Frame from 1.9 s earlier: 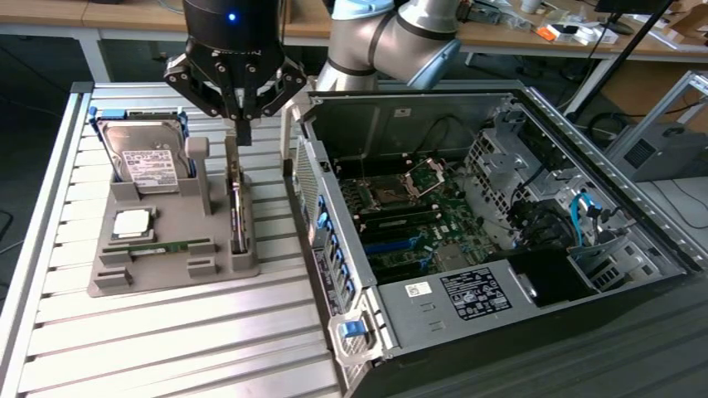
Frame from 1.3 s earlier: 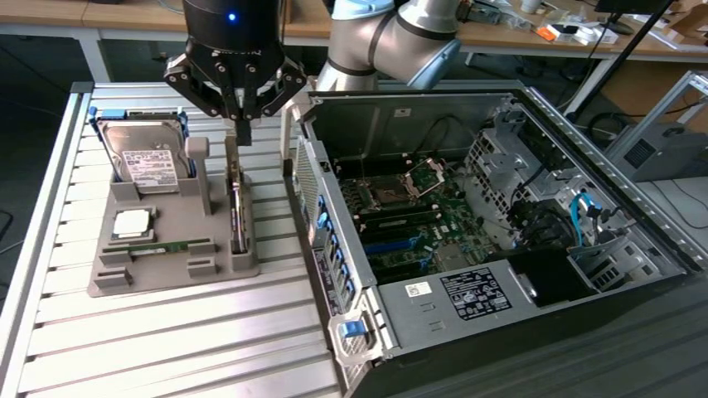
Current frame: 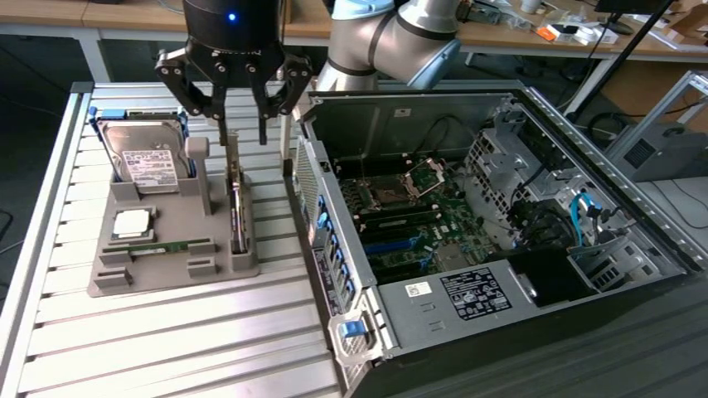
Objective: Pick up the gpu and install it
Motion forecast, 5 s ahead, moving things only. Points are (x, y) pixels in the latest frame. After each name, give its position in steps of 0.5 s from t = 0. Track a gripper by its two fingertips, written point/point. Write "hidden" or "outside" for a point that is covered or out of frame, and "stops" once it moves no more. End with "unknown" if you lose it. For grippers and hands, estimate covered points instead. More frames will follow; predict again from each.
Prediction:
gripper: (258, 138)/(229, 138) (264, 137)/(222, 137) (264, 137)/(222, 137) (264, 137)/(222, 137) (262, 137)/(220, 138) (258, 139)/(216, 139) (256, 140)/(214, 141) (255, 143)/(213, 143) stops

